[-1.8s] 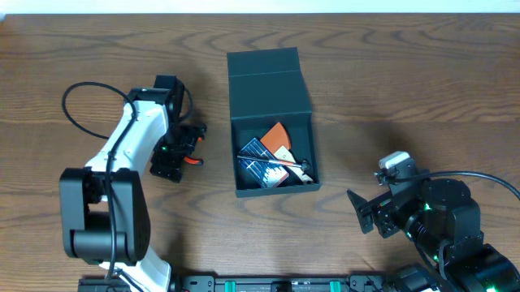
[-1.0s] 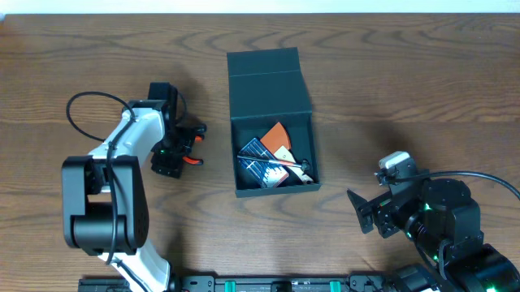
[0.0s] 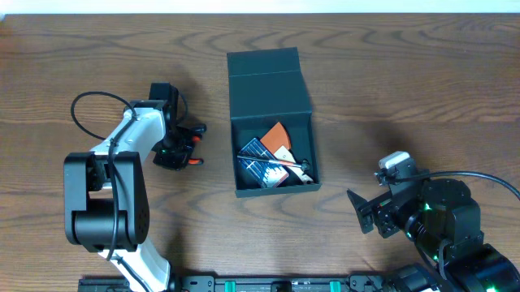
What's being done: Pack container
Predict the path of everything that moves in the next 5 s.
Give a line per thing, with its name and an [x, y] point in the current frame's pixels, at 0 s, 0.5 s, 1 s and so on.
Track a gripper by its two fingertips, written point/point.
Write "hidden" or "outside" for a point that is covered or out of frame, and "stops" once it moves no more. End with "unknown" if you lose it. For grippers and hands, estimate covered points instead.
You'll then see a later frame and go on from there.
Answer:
red-handled pliers: [186, 151] [185, 145] [190, 126] [243, 136] [276, 148] stops
robot's left gripper: [186, 161]/[188, 157] [186, 156]/[186, 154] [195, 135]/[195, 134] [274, 140]/[274, 139] [283, 160]/[284, 159] [279, 169]/[286, 160] [272, 157]/[285, 139] [186, 115]/[198, 73] [184, 123]/[195, 86] [193, 126]/[197, 91] [195, 140]/[197, 106]

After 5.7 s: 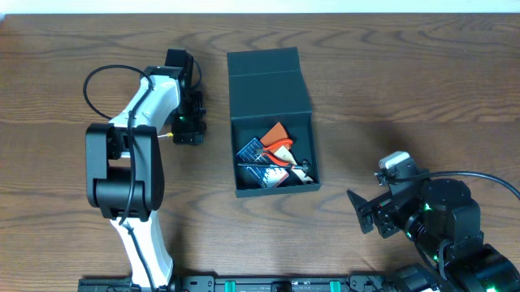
black and yellow screwdriver: [178, 132] [178, 132] [178, 131] [178, 131] hidden hidden hidden hidden hidden hidden [256, 152]
blue precision screwdriver case: [262, 162] [262, 162] [262, 162] [262, 162] [262, 162] [262, 162] [262, 162] [262, 162] [262, 162] hidden [259, 145]
robot's left gripper: [196, 141]/[197, 111] [198, 138]/[199, 121] [198, 133]/[199, 126] [198, 130]/[198, 123] [219, 105]/[220, 100] [273, 124]/[276, 120] [297, 140]/[300, 136] [273, 153]/[276, 150] [270, 163]/[273, 161] [272, 160]/[283, 146] [264, 148]/[293, 117]

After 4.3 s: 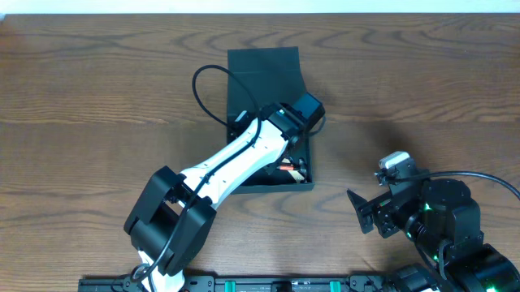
dark box with hinged lid: [269, 120] [269, 120] [269, 120] [269, 120] [269, 120] [269, 120] [269, 120] [269, 120] [269, 120] [269, 118] [268, 109]
robot's left gripper: [268, 162]/[278, 149] [272, 160]/[289, 140] [224, 121]/[265, 97] [195, 119]/[248, 116] [191, 128]/[244, 129] [171, 93]/[213, 83] [167, 69]/[167, 68] [196, 91]/[196, 90] [219, 102]/[219, 102] [231, 100]/[231, 100] [233, 97]/[233, 96]
robot's right gripper: [349, 192]/[391, 170] [349, 192]/[391, 170] [349, 192]/[391, 170] [349, 192]/[391, 170] [347, 180]/[390, 157] [347, 116]/[392, 106] [349, 76]/[349, 76] [325, 95]/[325, 95] [315, 99]/[315, 99] [299, 99]/[299, 99] [293, 86]/[293, 86]

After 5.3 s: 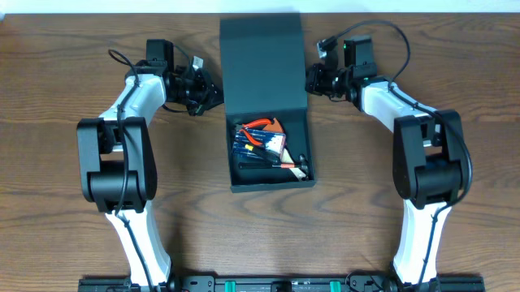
dark box with hinged lid: [267, 103] [263, 99] [272, 148] stops
robot's left gripper: [231, 95]/[232, 95] [231, 89]/[231, 88] [223, 105]/[224, 104] [214, 114]/[214, 113] [190, 110]/[224, 103] [173, 118]/[215, 122] [171, 182]/[215, 199] [170, 200]/[214, 218] [165, 200]/[210, 216] [145, 189]/[193, 198] [160, 196]/[201, 203]
robot's right gripper: [292, 78]/[292, 78] [291, 67]/[291, 67] [302, 89]/[302, 89] [310, 107]/[310, 107] [298, 112]/[333, 99] [320, 125]/[357, 98] [339, 194]/[376, 160] [347, 211]/[386, 174] [348, 218]/[385, 182] [348, 225]/[384, 189] [348, 225]/[384, 190]

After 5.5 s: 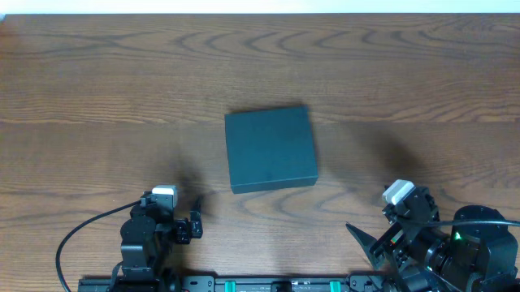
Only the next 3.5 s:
robot's right gripper: [348, 225]/[384, 190] [348, 225]/[384, 190] [355, 215]/[396, 187] [350, 208]/[387, 192] stops

